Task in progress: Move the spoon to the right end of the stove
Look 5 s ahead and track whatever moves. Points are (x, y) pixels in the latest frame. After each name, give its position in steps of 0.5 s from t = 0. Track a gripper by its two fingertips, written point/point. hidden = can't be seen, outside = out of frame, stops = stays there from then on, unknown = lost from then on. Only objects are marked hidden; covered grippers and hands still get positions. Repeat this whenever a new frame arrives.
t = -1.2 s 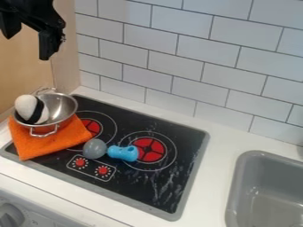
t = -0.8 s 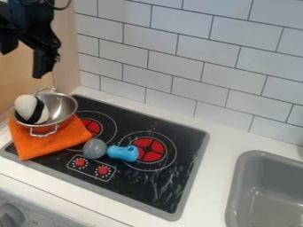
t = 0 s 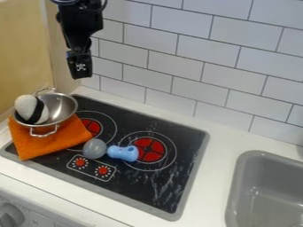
spoon with blue handle and gray bowl: (111, 151) (111, 151) (111, 151) (111, 151) (111, 151) (110, 147) (109, 142) (109, 136) (128, 115) (162, 99) (175, 121)
black robot gripper: (82, 78)/(80, 60) (104, 96)/(118, 69) (113, 120)/(129, 96) (122, 144)/(141, 122) (122, 163)/(141, 139) (121, 165)/(137, 143) (120, 159)/(132, 141) (120, 152)/(128, 138) (139, 128)/(146, 117) (171, 111)/(178, 100) (184, 135)/(192, 123)

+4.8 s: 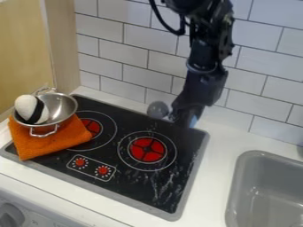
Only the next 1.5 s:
spoon with blue handle and gray bowl: (172, 115) (180, 127) (182, 129) (182, 130)
black robot gripper: (181, 129)/(188, 118) (188, 142)/(196, 129) (188, 144)/(200, 130) (186, 146)/(207, 128)

